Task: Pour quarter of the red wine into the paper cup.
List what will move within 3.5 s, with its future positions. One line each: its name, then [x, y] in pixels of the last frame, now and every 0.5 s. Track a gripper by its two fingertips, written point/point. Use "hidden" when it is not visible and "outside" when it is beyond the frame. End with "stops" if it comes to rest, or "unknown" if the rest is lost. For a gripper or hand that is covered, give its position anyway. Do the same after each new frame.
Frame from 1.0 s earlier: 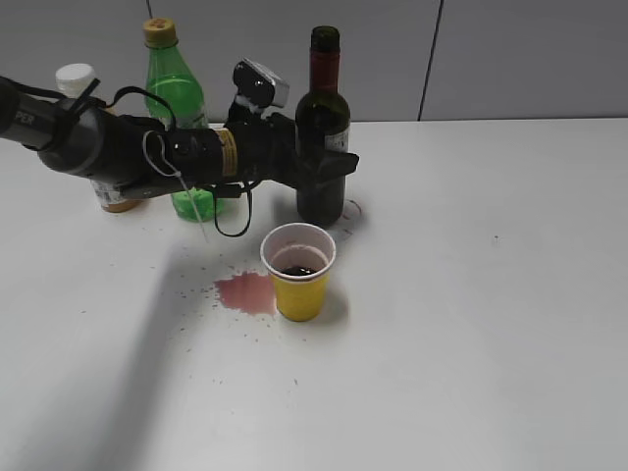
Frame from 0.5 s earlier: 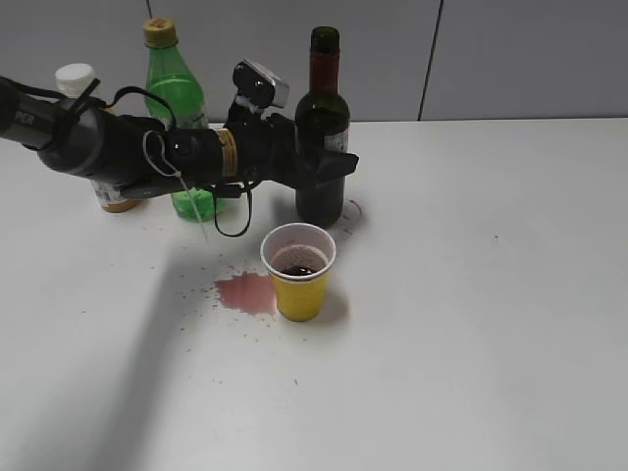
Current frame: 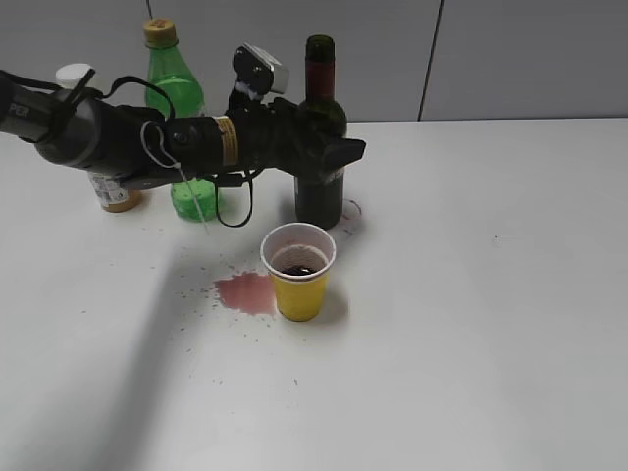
robot's left gripper: [337, 119]/[363, 148] [337, 29]/[368, 62] outside outside outside outside stops

